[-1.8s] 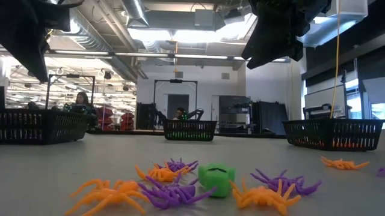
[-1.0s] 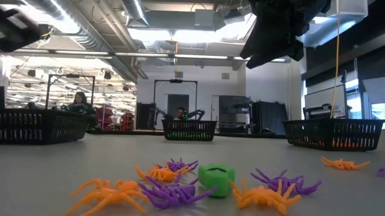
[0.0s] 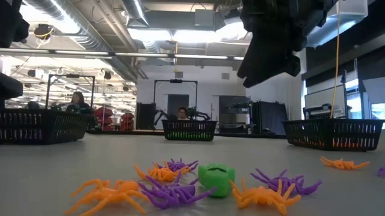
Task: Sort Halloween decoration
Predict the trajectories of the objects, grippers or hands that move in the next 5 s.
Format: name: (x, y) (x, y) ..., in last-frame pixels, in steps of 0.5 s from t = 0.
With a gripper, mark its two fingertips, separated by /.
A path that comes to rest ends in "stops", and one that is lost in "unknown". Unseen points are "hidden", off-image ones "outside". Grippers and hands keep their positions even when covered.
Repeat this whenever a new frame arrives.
black plastic basket: (40, 127) (40, 127) (40, 127) (40, 127) (40, 127) (40, 127) (40, 127) (42, 127) (46, 127) stops
robot's left gripper: outside outside (34, 87)/(34, 87) (63, 68)/(63, 67) (60, 62)/(51, 55) outside outside outside outside outside (34, 69)/(34, 69)
robot's right gripper: (238, 78)/(243, 87) (230, 70)/(236, 80) (230, 70)/(237, 81) (224, 63)/(231, 75) stops

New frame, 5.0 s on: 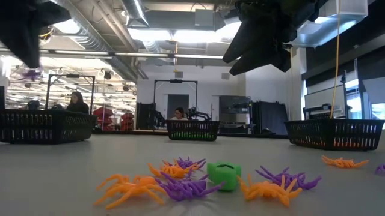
purple toy spider: (31, 75) (52, 77) (48, 134) (48, 134) (48, 134) (51, 134) (53, 134) (51, 134) (53, 134) (69, 119) (85, 104)
black plastic basket: (48, 127) (48, 127) (48, 127) (48, 127) (48, 127) (50, 127) (52, 127) (50, 127) (52, 127) (63, 127) (74, 127)
robot's left gripper: (34, 69)/(34, 69) (50, 72)/(50, 72) (50, 81)/(47, 80) (70, 92)/(67, 89) (77, 112)/(75, 109) (73, 134)/(72, 134) (83, 135)/(82, 135) (88, 123)/(87, 122) (79, 128)/(77, 128) (80, 144)/(79, 145) (97, 117)/(97, 117)
robot's right gripper: (224, 63)/(230, 74) (224, 61)/(230, 73) (232, 31)/(235, 43) (226, 13)/(229, 27) (225, 13)/(229, 27) (229, 18)/(233, 31) (229, 22)/(233, 33) stops

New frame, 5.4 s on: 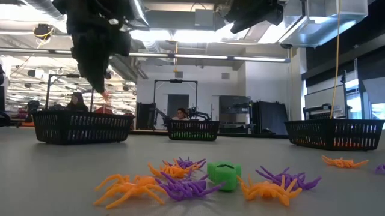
purple toy spider: (98, 92) (95, 74) (90, 67) (90, 60) (90, 55) (90, 55) (92, 64) (96, 84) (89, 111) (81, 133) (75, 134)
orange toy spider: (105, 96) (108, 78) (109, 73) (111, 67) (113, 64) (113, 67) (127, 70) (162, 67) (235, 72) (301, 89) (333, 141)
robot's left gripper: (102, 92)/(102, 92) (104, 73)/(104, 73) (104, 71)/(104, 71) (111, 58)/(111, 58) (108, 58)/(108, 58) (108, 58)/(108, 58) (105, 64)/(105, 64) (100, 85)/(100, 85) (92, 113)/(93, 111) (87, 118)/(90, 116) (74, 121)/(79, 119)
robot's right gripper: (227, 22)/(231, 33) (158, 15)/(164, 27) (125, 44)/(136, 56) (104, 56)/(117, 67) (108, 60)/(114, 66) (110, 62)/(111, 63) (122, 81)/(122, 81) (164, 66)/(164, 66) (224, 38)/(224, 38) (307, 89)/(307, 89) (319, 95)/(327, 98)

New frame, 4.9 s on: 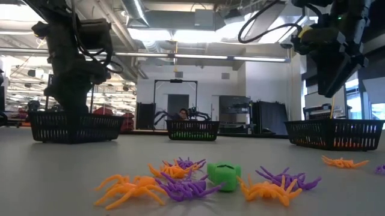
orange toy spider: (333, 140) (336, 142) (337, 143) (337, 143) (337, 143) (338, 143) stops
green monster toy: hidden hidden hidden hidden hidden hidden hidden (276, 70) (244, 82) (206, 96) (195, 123)
robot's left gripper: (78, 120)/(82, 119) (79, 115)/(84, 112) (129, 50)/(132, 44) (146, 0)/outside (147, 1)/outside outside outside stops
robot's right gripper: (320, 96)/(327, 98) (309, 84)/(317, 88) (311, 10)/(305, 28) outside outside outside outside (313, 87)/(313, 88) (218, 80)/(219, 82) (200, 83)/(204, 87) (201, 45)/(205, 56)

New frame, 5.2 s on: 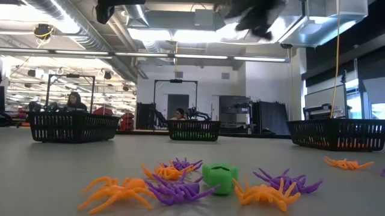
purple toy spider: (73, 134) (73, 134) (73, 134) (72, 135) (71, 135) (72, 134) (70, 134) (67, 134) (64, 134) stops
orange toy spider: (340, 143) (340, 143) (340, 143) (342, 144) (339, 143) (336, 143) (335, 143) (334, 143) (331, 143) (327, 143) (324, 142)
green monster toy: (194, 135) (194, 135) (194, 135) (194, 135) (193, 135) (192, 135) (191, 135) (189, 135) (187, 135) stops
black plastic basket: (73, 127) (73, 127) (73, 127) (72, 127) (72, 127) (72, 127) (71, 127) (68, 127) (65, 127) stops
robot's right gripper: (234, 15)/(236, 30) outside outside outside outside outside outside outside outside outside outside

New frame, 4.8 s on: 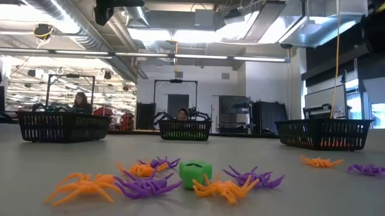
robot's left gripper: (145, 4)/outside (144, 5)/outside (144, 7)/outside (144, 9)/outside outside outside outside (201, 10)/outside (201, 10)/outside (200, 11)/outside (196, 18)/outside
robot's right gripper: outside outside outside outside (281, 58)/(281, 58) (211, 7)/(211, 7) (209, 0)/(209, 1) outside/(209, 0) (207, 0)/(207, 1) outside (193, 9)/(194, 9)

